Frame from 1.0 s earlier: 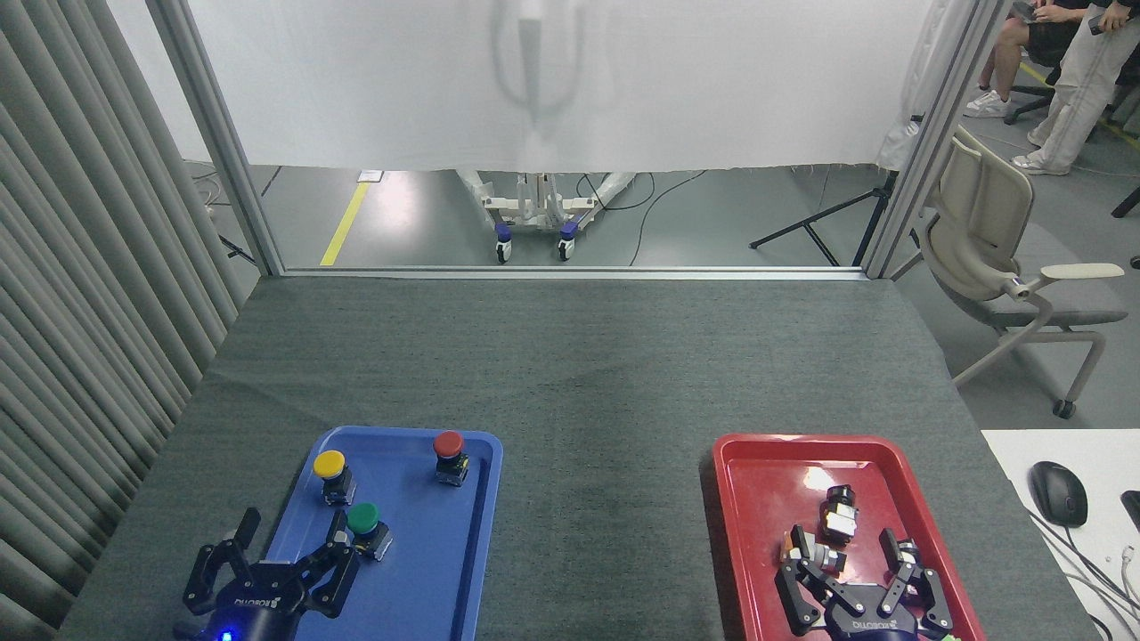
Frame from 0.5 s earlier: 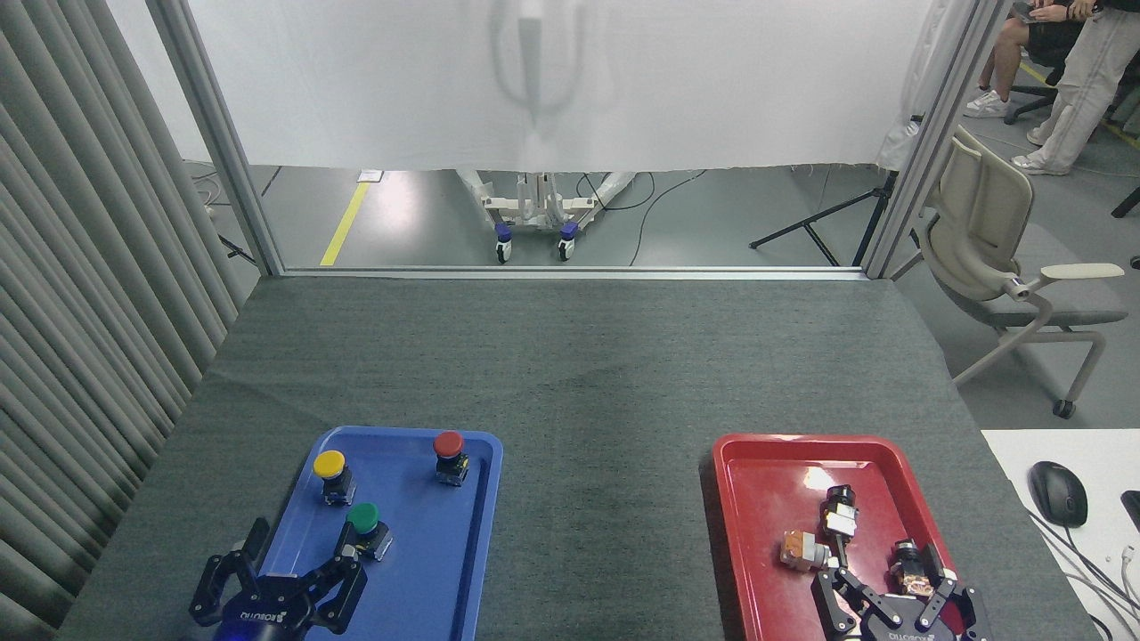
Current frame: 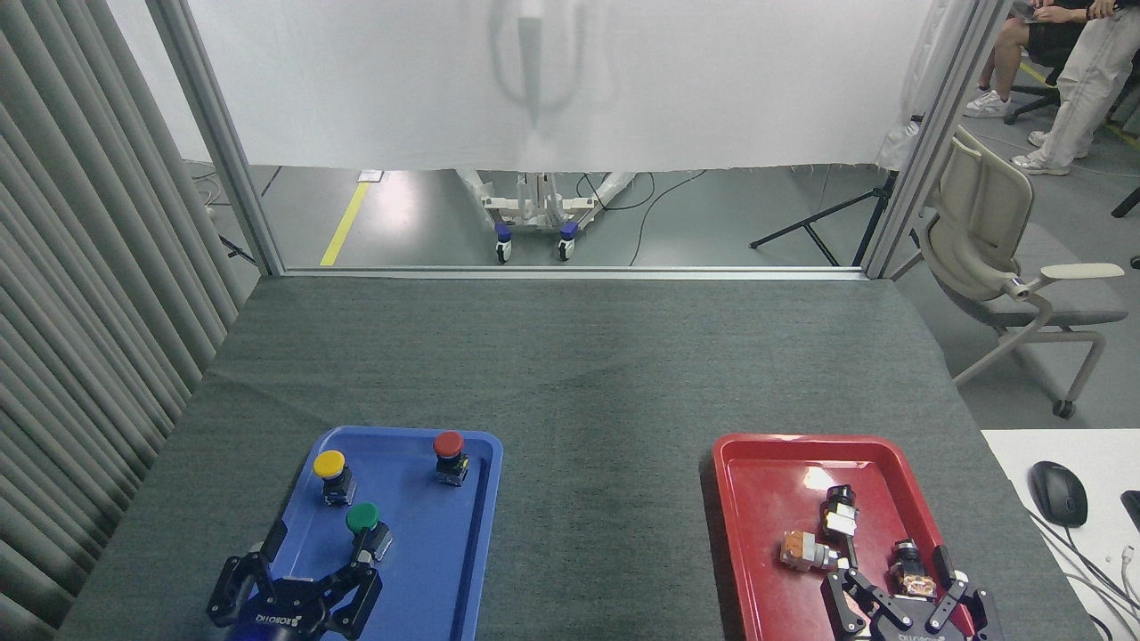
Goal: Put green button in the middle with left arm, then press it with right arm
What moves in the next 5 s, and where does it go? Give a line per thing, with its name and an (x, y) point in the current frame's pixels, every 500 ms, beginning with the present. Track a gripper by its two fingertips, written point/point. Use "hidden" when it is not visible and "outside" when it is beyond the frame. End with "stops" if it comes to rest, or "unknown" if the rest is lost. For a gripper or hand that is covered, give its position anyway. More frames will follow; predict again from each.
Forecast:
green push button: (367, 531) (367, 531) (367, 531) (367, 531) (367, 531) (367, 531) (384, 532) (536, 484) (606, 502) (607, 540) (606, 540)
robot's left gripper: (282, 517)/(361, 522) (293, 521)/(370, 528) (304, 528)/(381, 535) (317, 530)/(391, 538) (322, 540)/(391, 547) (352, 518)/(389, 523) (391, 524)/(391, 524) (539, 472)/(539, 472) (612, 496)/(612, 496) (578, 512)/(634, 551) (524, 478)/(590, 510)
robot's right gripper: (935, 545)/(848, 538) (914, 544)/(830, 538) (894, 534)/(810, 530) (895, 528)/(812, 525) (902, 529)/(818, 525) (898, 529)/(814, 525) (891, 529)/(809, 525) (883, 533)/(802, 528) (885, 533)/(804, 530) (869, 529)/(790, 529) (778, 505)/(734, 508)

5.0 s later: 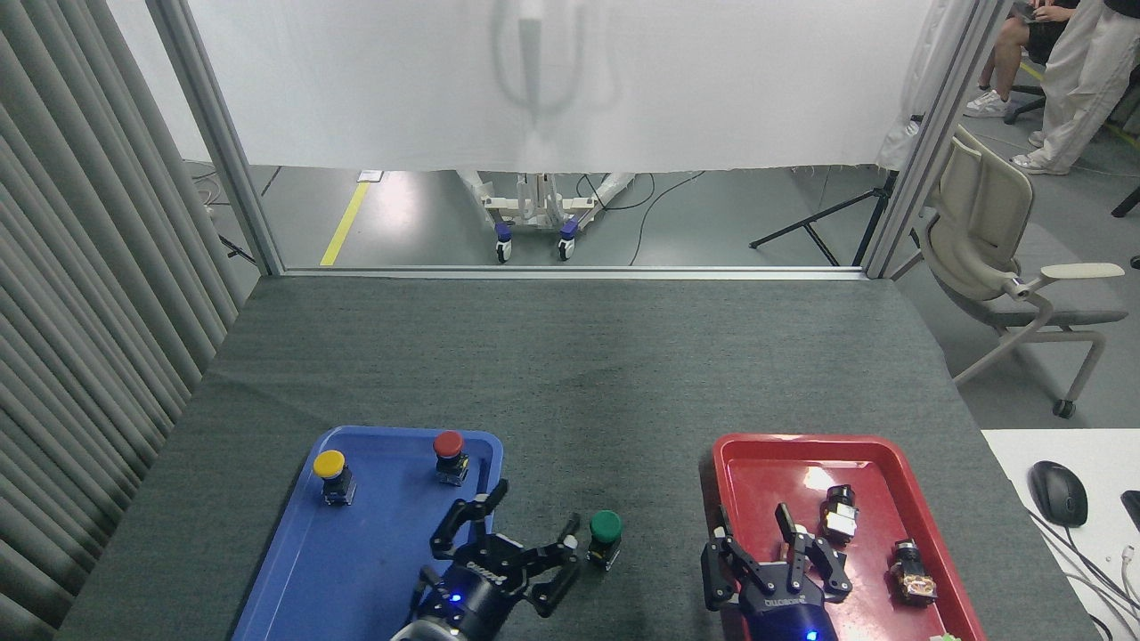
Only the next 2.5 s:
robot's left gripper: (511, 477)/(578, 507) (307, 476)/(385, 476) (270, 478)/(349, 472) (251, 474)/(332, 467) (249, 472)/(331, 465) (267, 478)/(349, 472)
robot's right gripper: (771, 503)/(730, 505) (632, 495)/(632, 495) (598, 520)/(598, 520) (614, 500)/(614, 500) (760, 490)/(684, 494) (863, 514)/(781, 510)

